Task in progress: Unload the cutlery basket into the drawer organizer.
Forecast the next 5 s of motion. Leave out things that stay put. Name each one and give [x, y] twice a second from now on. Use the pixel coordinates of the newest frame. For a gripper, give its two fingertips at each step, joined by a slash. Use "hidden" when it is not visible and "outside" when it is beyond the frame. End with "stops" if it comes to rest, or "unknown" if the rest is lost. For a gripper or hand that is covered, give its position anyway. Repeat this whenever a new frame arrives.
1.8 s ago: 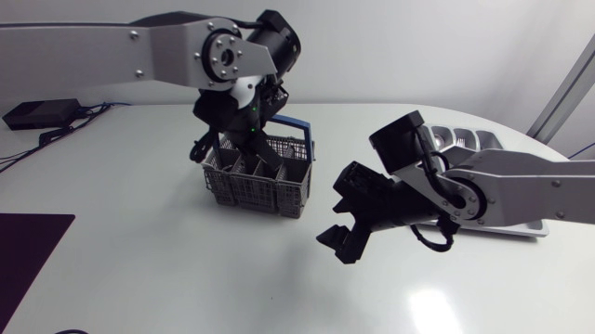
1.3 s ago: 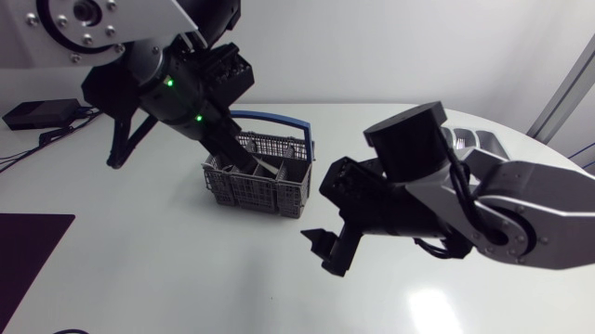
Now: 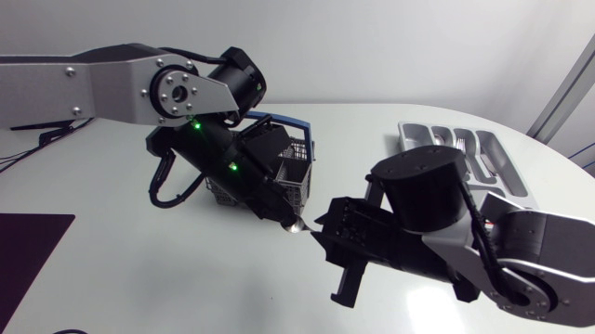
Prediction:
metal teaspoon: [318, 235] [316, 237] [370, 236] [445, 225] [488, 211] [490, 219] [490, 221] hidden hidden hidden hidden
robot's left gripper: [294, 224]/[295, 225] [292, 199]/[304, 208] [246, 136]/[271, 152] [217, 143]/[240, 166] [212, 144]/[232, 173] [207, 144]/[224, 175] [214, 143]/[229, 167] [219, 153]/[232, 172] [223, 152]/[235, 168] [220, 156]/[230, 169] [219, 154]/[221, 156]
robot's right gripper: [313, 235]/[317, 223] [315, 239]/[316, 238] [364, 241]/[364, 241] [441, 230]/[441, 230] [486, 217]/[486, 217] [491, 227]/[493, 202] [452, 232]/[461, 197] [405, 244]/[416, 204] [380, 270]/[391, 227] [372, 276]/[384, 232] [370, 281]/[381, 236]

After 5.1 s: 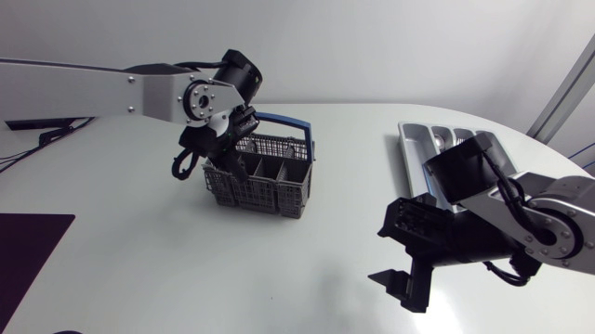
metal teaspoon: hidden [240, 160] [254, 169] [315, 231] [335, 213] [337, 212] [334, 221] [369, 224] [442, 223] [485, 217] [488, 215]
robot's left gripper: [219, 152]/[219, 152] [215, 120]/[215, 120] [233, 139]/[234, 139] [297, 210]/[297, 210] [314, 192]/[314, 192] [312, 193]/[313, 193] [303, 189]/[317, 192] [241, 117]/[263, 124] [205, 137]/[217, 158] [191, 135]/[202, 159] [184, 152]/[195, 171]
robot's right gripper: [369, 282]/[381, 237] [364, 278]/[376, 231] [358, 256]/[376, 208] [340, 245]/[362, 198] [325, 231]/[343, 196] [324, 214]/[327, 208] [325, 221]/[325, 220] [361, 228]/[361, 228] [433, 231]/[433, 230] [480, 219]/[481, 218] [484, 225]/[487, 209]

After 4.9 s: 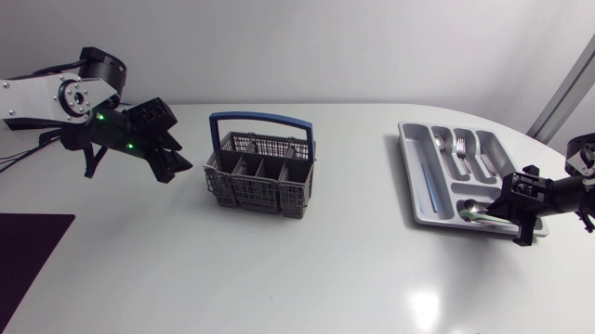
white plastic spoon: [216, 177] [216, 177] [226, 185] [232, 190] [232, 190] [232, 190] [231, 186] [223, 161] [246, 173] [315, 204] [336, 206]
gray cutlery basket with blue handle: [260, 170] [260, 170] [268, 171] [273, 172] stops
robot's left gripper: [182, 146]/[192, 166] [195, 159]/[204, 178] [213, 174]/[221, 194] [204, 149]/[214, 175] [216, 158]/[222, 186] [225, 170]/[227, 186] [227, 174]/[228, 175] [213, 136]/[213, 136] [232, 156]/[232, 156] [301, 188]/[301, 188] [323, 184]/[323, 184]
robot's right gripper: [485, 217]/[486, 214] [470, 219]/[481, 186] [379, 228]/[389, 186] [355, 254]/[364, 209] [355, 265]/[363, 220] [353, 269]/[362, 223] [353, 273]/[362, 227] [350, 275]/[358, 228] [349, 259]/[365, 208] [335, 253]/[354, 205] [331, 214]/[344, 192]

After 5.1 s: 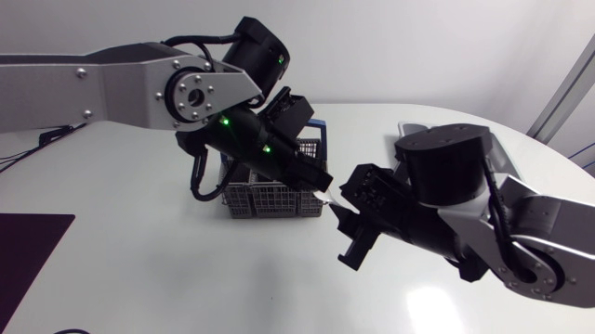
white plastic spoon: [337, 205] [337, 203] [360, 222] [402, 223] [448, 220] [485, 218] stops
robot's left gripper: [323, 186]/[323, 186] [321, 184]/[321, 184] [290, 147]/[318, 156] [212, 119]/[243, 125] [181, 144]/[210, 153] [182, 163]/[209, 173] [189, 171]/[214, 181] [202, 178]/[224, 187] [216, 174]/[231, 182] stops
robot's right gripper: [331, 208]/[342, 190] [329, 202]/[332, 197] [335, 223]/[337, 220] [435, 224]/[436, 222] [477, 220]/[477, 218] [485, 222]/[491, 196] [403, 197]/[421, 163] [343, 195]/[357, 179] [335, 177]/[339, 173] stops

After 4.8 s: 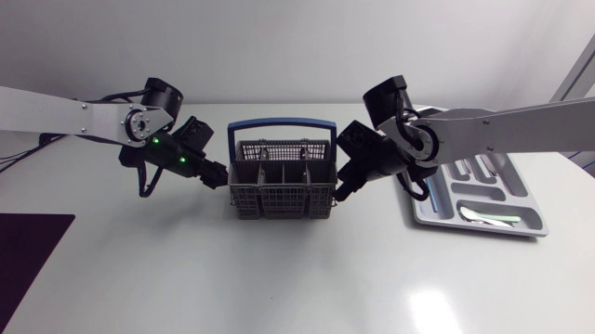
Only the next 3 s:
robot's left gripper: [220, 173]/[235, 182] [211, 171]/[229, 180] [145, 137]/[177, 149] [117, 147]/[155, 162] [91, 162]/[137, 181] [78, 187]/[130, 201] [76, 205]/[128, 209]
robot's right gripper: [336, 180]/[340, 176] [345, 185]/[352, 177] [396, 168]/[430, 144] [456, 155]/[508, 130] [483, 174]/[547, 152] [473, 196]/[532, 188] [467, 207]/[520, 206]

